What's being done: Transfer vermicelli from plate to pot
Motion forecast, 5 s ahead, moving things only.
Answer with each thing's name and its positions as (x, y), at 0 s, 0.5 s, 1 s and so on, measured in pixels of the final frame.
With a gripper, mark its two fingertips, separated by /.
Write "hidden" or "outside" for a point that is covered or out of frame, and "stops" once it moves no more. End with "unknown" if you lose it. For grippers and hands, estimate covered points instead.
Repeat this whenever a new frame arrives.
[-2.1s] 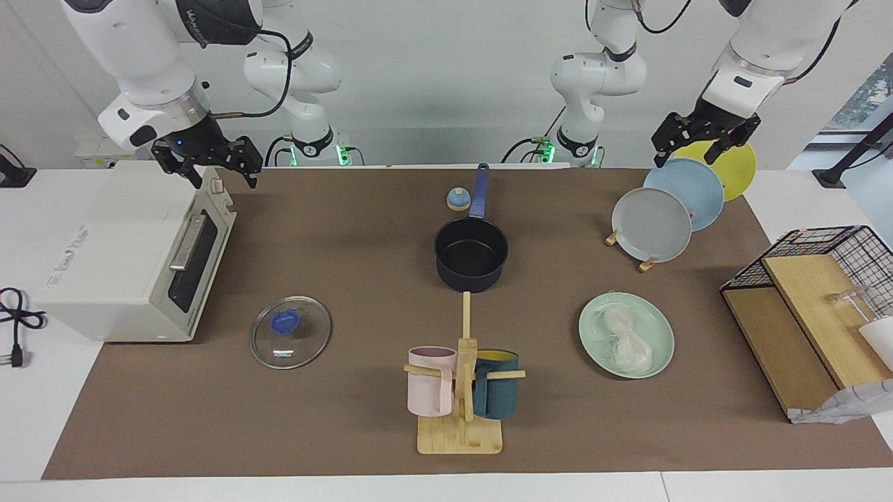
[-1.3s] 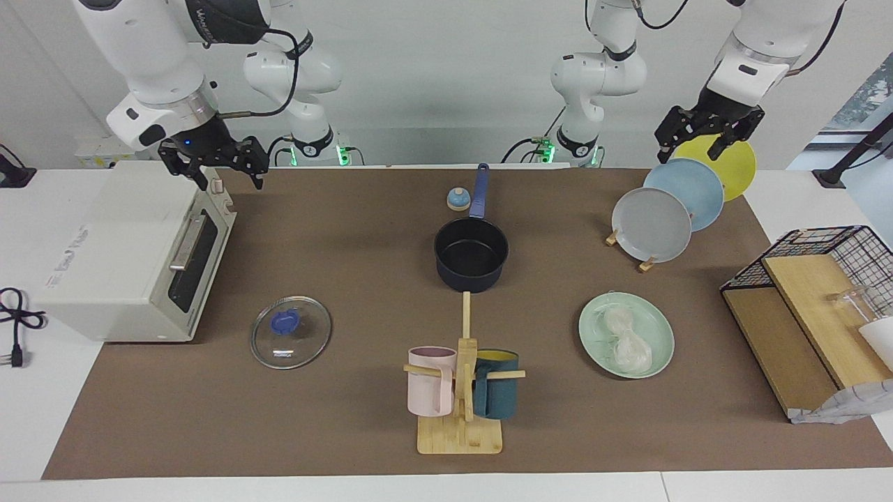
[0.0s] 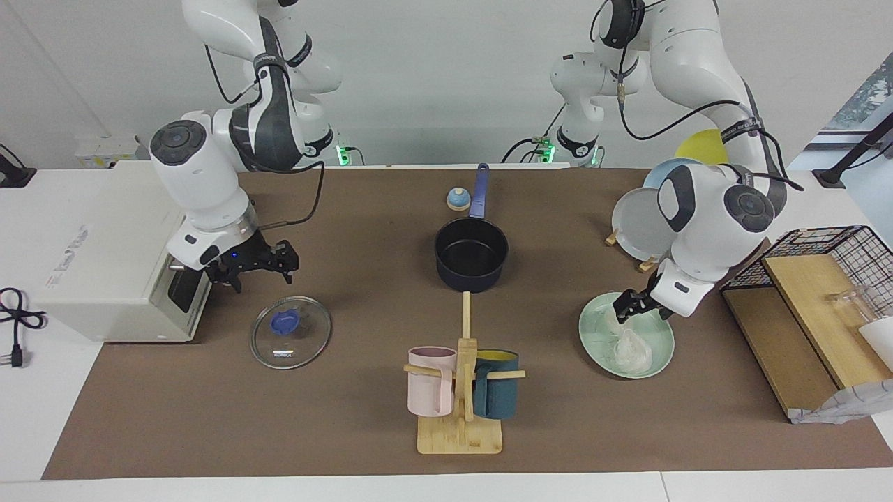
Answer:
white vermicelli bundle: (627, 339) (627, 339) (627, 339) (627, 339) (627, 340) (631, 337) (608, 296) (543, 251) (486, 228) (473, 234) (472, 246)
glass lid with blue knob: (290, 332) (290, 332) (290, 332) (290, 332) (290, 331) (290, 327) (287, 312) (275, 273) (264, 231) (260, 211) (261, 209)
robot's left gripper: (624, 322)/(663, 317) (607, 336)/(646, 334) (602, 337)/(641, 337) (601, 336)/(639, 336) (611, 337)/(627, 337) (618, 335)/(630, 335) (607, 298)/(620, 297) (515, 224)/(528, 222) (468, 219)/(479, 217) (461, 226)/(471, 224) (458, 242)/(468, 241)
robot's right gripper: (241, 289)/(288, 282) (254, 307)/(297, 296) (265, 329)/(305, 318) (264, 332)/(305, 321) (269, 332)/(302, 323) (273, 328)/(302, 320) (271, 320)/(301, 311) (255, 272)/(287, 263) (243, 225)/(276, 216) (239, 203)/(274, 197) (240, 204)/(275, 198)

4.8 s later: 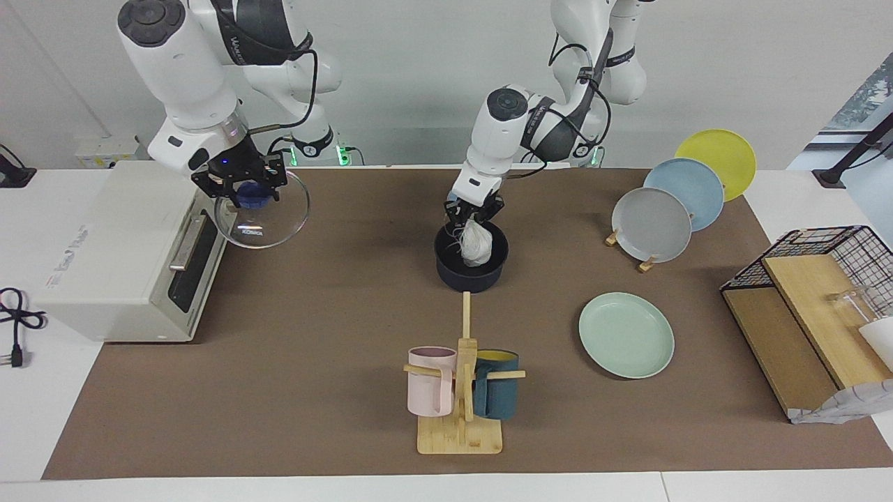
glass lid with blue knob: (261, 209) (262, 209) (262, 209) (278, 209) (327, 212) (411, 227) (468, 240) (479, 247) stops
robot's left gripper: (460, 234)/(470, 232) (456, 253)/(466, 252) (457, 258)/(467, 257) (454, 234)/(491, 229) (536, 194)/(577, 192) (622, 197)/(665, 198) (635, 190)/(680, 190) (645, 183)/(691, 183) stops
robot's right gripper: (240, 204)/(274, 198) (240, 204)/(275, 198) (240, 204)/(275, 198) (248, 204)/(282, 198) (306, 202)/(340, 198) (395, 217)/(427, 217) (459, 231)/(488, 232) (467, 243)/(494, 245) stops

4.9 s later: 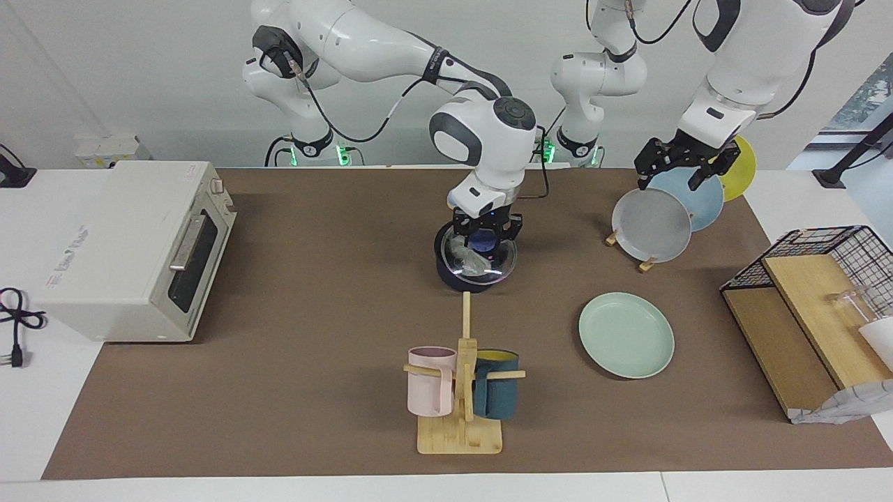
robot's right gripper: (467, 245)/(494, 248) (468, 235)/(495, 238) (462, 236)/(488, 239) (467, 240)/(494, 243) (467, 239)/(493, 242) (467, 237)/(493, 239) (458, 238)/(484, 241) (459, 239)/(486, 241) (453, 235)/(492, 239) (398, 241)/(443, 240) (272, 207)/(322, 208)

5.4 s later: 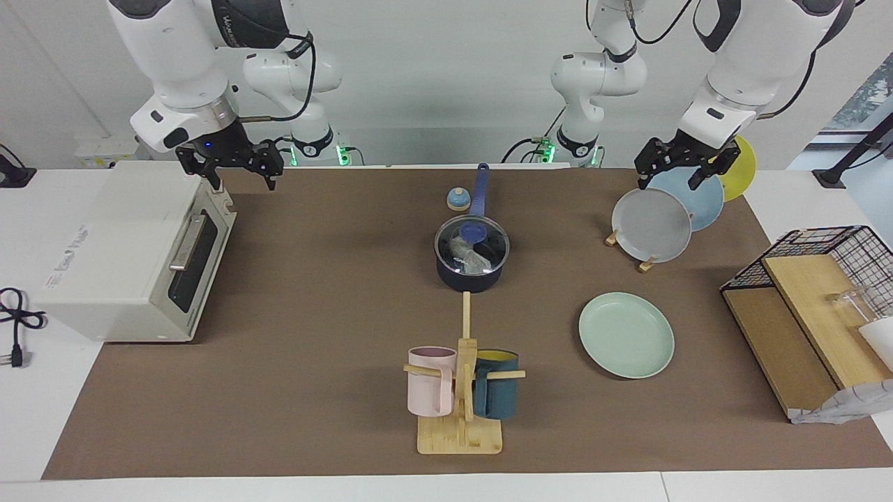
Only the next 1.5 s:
robot's right gripper: (219, 186)/(269, 187) (198, 192)/(249, 193) (192, 194)/(243, 193) (185, 195)/(235, 195)

